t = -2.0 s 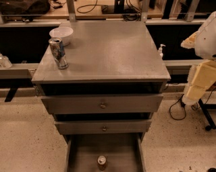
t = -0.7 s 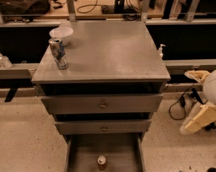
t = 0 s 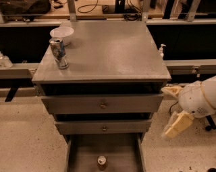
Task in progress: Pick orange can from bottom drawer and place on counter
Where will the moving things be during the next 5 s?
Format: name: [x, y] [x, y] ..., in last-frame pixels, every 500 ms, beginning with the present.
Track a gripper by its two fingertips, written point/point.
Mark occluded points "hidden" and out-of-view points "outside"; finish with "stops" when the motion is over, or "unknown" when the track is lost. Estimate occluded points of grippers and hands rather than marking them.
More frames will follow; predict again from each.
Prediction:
robot gripper: [162, 89]/[163, 136] [158, 88]/[153, 135] [152, 91]/[143, 138] [137, 102]/[126, 147] [128, 106]/[117, 148] [123, 111]/[114, 153] [112, 125]/[107, 165] [112, 134]/[105, 171] [112, 137]/[105, 171] [112, 139]/[105, 171] [114, 138]/[106, 170]

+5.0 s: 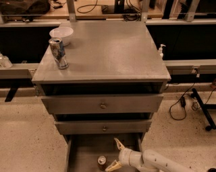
orange can: [102, 163] [102, 163] [102, 162] [102, 159] [101, 150] [95, 146] [74, 142] [99, 155] [119, 161] [119, 166] [119, 171]
robot gripper: [114, 138]/[106, 170] [111, 139]/[103, 170] [109, 141]/[102, 169] [107, 144]/[101, 165] [105, 146]/[101, 156] [106, 146]/[103, 154] [104, 156]/[104, 158] [107, 149]/[107, 150] [106, 147]/[106, 149] [110, 146]/[107, 158] [114, 144]/[107, 167]

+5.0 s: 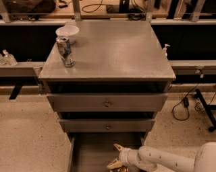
orange can: [119, 171] [119, 171] [119, 171] [119, 171] [119, 171] [118, 168] [117, 167] [116, 166] [116, 166] [115, 166] [114, 166]
robot gripper: [114, 144]/[107, 167] [117, 145]/[112, 168] [122, 146]/[117, 170] [124, 147]/[120, 170] [124, 148]/[121, 171] [124, 151]/[121, 171] [123, 153]/[120, 171] [121, 154]/[119, 171] [120, 156]/[118, 171] [119, 157]/[117, 171] [118, 158]/[116, 171]

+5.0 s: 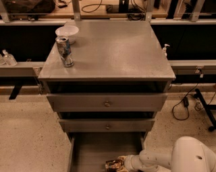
orange can: [114, 166] [111, 163] [110, 157] [116, 150] [123, 144] [126, 140] [134, 129] [143, 107] [147, 80] [144, 62] [139, 53]
robot gripper: [118, 158]/[116, 171] [114, 155]/[114, 169] [114, 149]/[113, 165] [119, 142]/[119, 159] [127, 135]/[127, 154] [130, 131]/[130, 150] [139, 119]/[139, 139] [148, 96]/[148, 116] [154, 69]/[153, 90] [150, 52]/[150, 72] [145, 45]/[143, 62]

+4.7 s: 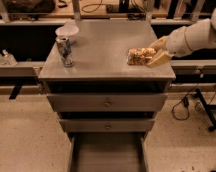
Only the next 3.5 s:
orange can: [142, 56] [137, 52] [134, 51] [133, 51] [132, 49] stops
robot gripper: [148, 47]/[147, 66] [143, 44]/[141, 61] [140, 44]/[137, 59] [139, 44]/[135, 59] [139, 42]/[134, 57] [143, 36]/[136, 63] [151, 32]/[143, 64] [158, 30]/[151, 63]

